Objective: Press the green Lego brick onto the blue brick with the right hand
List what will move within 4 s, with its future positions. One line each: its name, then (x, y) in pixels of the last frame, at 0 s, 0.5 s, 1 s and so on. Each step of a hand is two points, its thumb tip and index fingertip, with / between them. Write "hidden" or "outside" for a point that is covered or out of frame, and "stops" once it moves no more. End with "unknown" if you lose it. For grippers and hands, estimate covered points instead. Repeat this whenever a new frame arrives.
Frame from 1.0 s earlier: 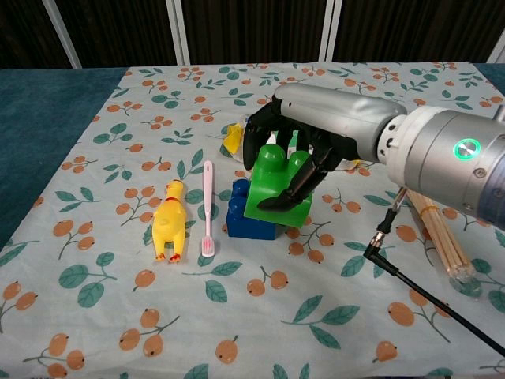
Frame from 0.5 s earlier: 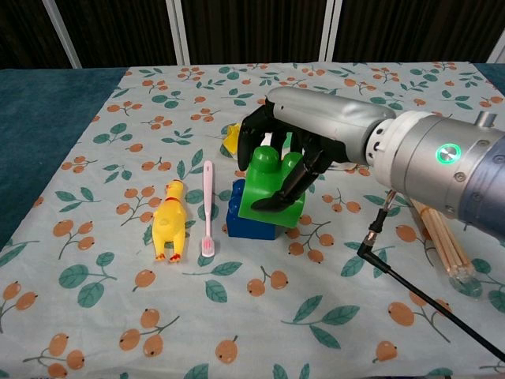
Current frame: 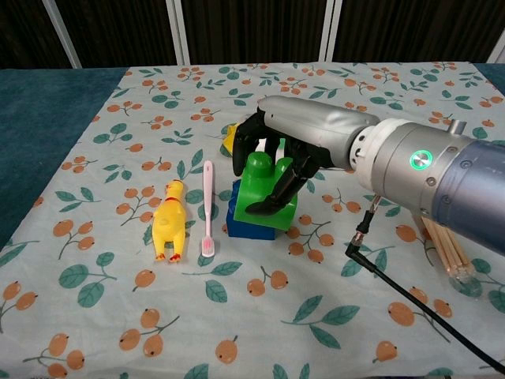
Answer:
green Lego brick: (267, 191) (257, 196) (260, 204) (260, 207) (262, 208) (262, 208) (268, 203) stops
blue Lego brick: (252, 210) (252, 210) (255, 212) hidden hidden hidden (263, 212) stops
right robot hand: (246, 210)/(238, 175) (236, 214)/(227, 180) (239, 224)/(230, 190) (240, 228)/(230, 194) (242, 230)/(232, 196) (241, 231)/(232, 196) (263, 223)/(226, 124) (327, 201)/(283, 99) outside

